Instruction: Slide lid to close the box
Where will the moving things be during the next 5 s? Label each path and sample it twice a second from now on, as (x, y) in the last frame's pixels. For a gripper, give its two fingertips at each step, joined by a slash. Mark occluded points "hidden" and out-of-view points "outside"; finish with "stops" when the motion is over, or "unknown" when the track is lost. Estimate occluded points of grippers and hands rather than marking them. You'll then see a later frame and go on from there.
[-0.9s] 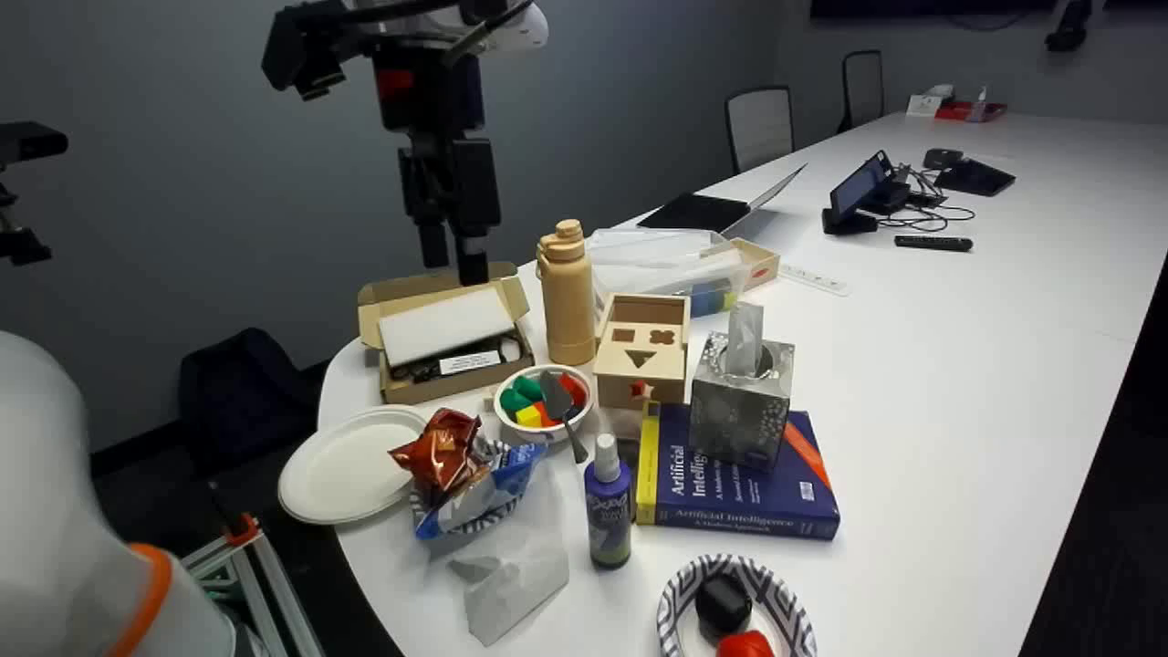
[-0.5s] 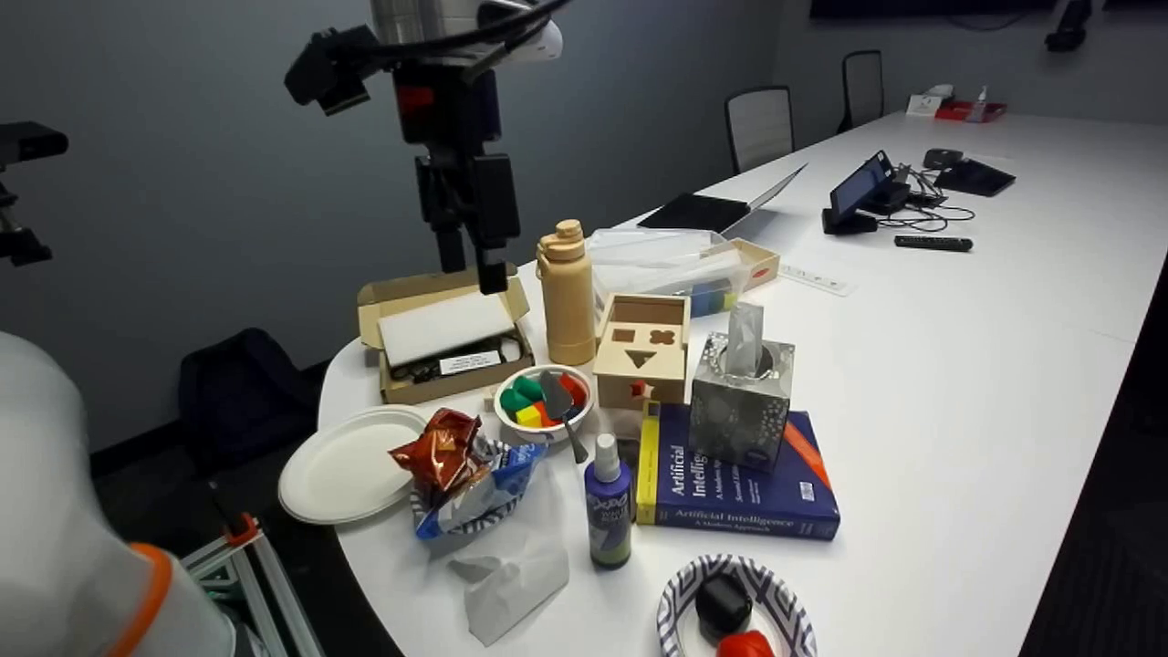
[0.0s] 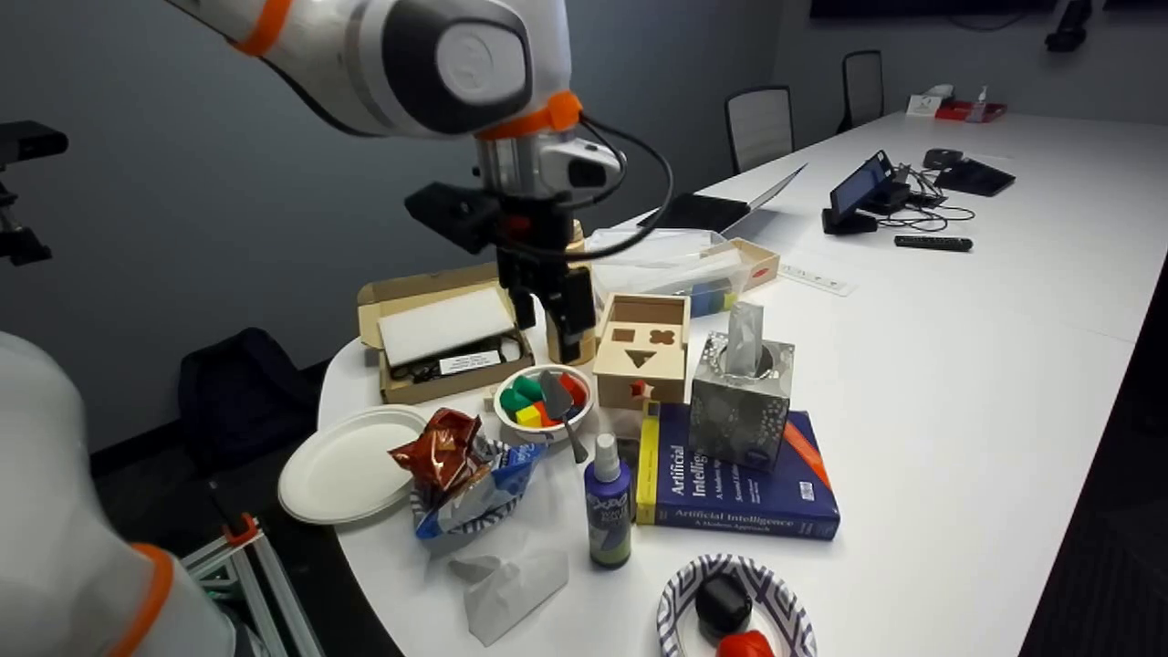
wooden sliding lid with shape cutouts: (642, 349) (642, 349) (642, 349) (642, 349) (642, 349) (642, 349) (642, 345) (644, 338) (646, 325) (647, 317) (648, 309)
gripper: (569, 359)/(528, 330) (610, 401)/(570, 369) (642, 407)/(603, 373) (659, 414)/(620, 378) (667, 424)/(629, 388) (665, 432)/(627, 395) (661, 423)/(625, 387) (657, 416)/(622, 381) (666, 398)/(631, 365) (668, 389)/(633, 357) (672, 373)/(636, 343)

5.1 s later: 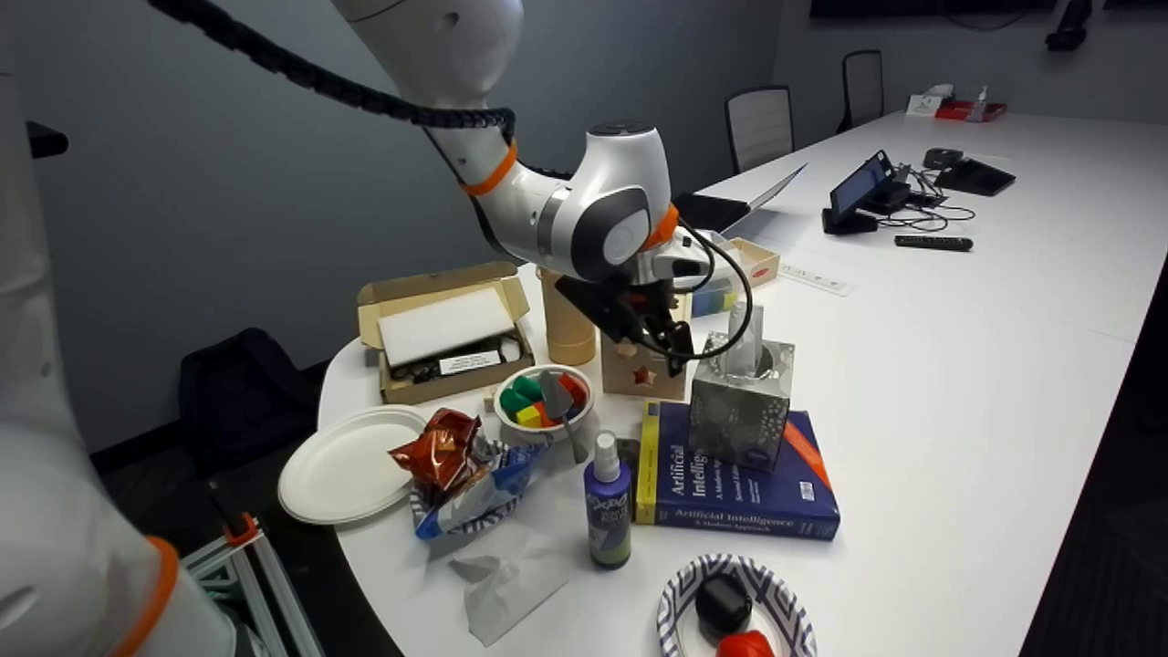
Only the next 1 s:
gripper: (673, 373)/(638, 343) (667, 353)/(632, 324) (639, 314)/(603, 286)

